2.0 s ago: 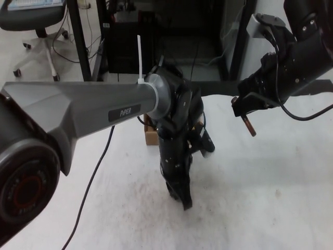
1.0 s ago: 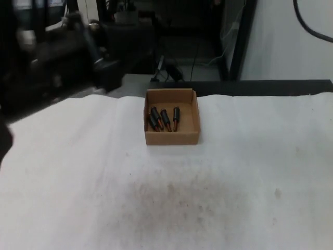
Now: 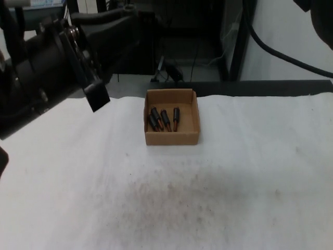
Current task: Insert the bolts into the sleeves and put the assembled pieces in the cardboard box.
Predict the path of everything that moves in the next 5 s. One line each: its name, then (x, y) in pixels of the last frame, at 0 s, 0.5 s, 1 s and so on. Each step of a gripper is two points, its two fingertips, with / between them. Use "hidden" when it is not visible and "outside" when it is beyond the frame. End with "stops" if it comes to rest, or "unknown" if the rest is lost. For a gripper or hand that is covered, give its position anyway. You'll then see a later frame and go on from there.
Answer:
black sleeve: (131, 16) (127, 9) (127, 8) hidden hidden hidden hidden hidden hidden hidden hidden
left gripper: (126, 11)/(138, 19) (122, 3)/(135, 11) (122, 3)/(135, 10) (122, 1)/(136, 5) (124, 0)/(139, 1) outside outside outside outside outside outside

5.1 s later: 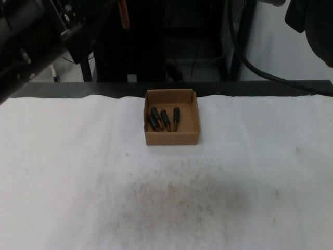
copper-colored bolt: (123, 11) (114, 10) (115, 24) (147, 53) (174, 72) (175, 93) (172, 114) (172, 124) (174, 130) stops
black sleeve: hidden hidden (116, 16) (148, 40) (175, 62) (176, 85) (174, 109) (175, 121) (177, 129) (178, 133) (178, 133)
left gripper: outside outside (110, 11)/(122, 18) (143, 36)/(152, 42) (171, 59)/(179, 64) (172, 82)/(180, 86) (166, 93)/(180, 98) (150, 78)/(175, 85) (129, 54)/(164, 65) (87, 92)/(122, 116) (31, 170)/(59, 217)
right gripper: outside outside (174, 8)/(180, 0) (188, 16)/(192, 0) (201, 26)/(205, 3) (218, 25)/(221, 3) (227, 24)/(231, 2) (250, 59)/(251, 38) (286, 118)/(283, 97) (307, 178)/(303, 158) (318, 240)/(313, 220)

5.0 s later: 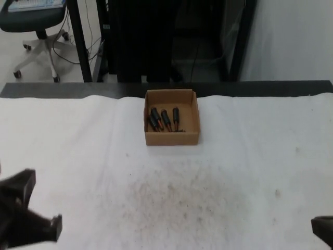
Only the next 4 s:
left gripper: (31, 170)/(59, 217) (36, 199)/(63, 244) (36, 199)/(63, 245) (43, 213)/(65, 249) (44, 208)/(62, 249) (44, 235)/(62, 249) (42, 229)/(60, 249) (34, 212)/(55, 249) (38, 216)/(57, 249)
right gripper: (318, 240)/(313, 220) (316, 244)/(312, 229) (316, 245)/(311, 230) (306, 237)/(306, 226) (305, 247)/(306, 236) (304, 249)/(305, 238) (305, 245)/(307, 234) (310, 236)/(312, 226) (307, 247)/(310, 236)

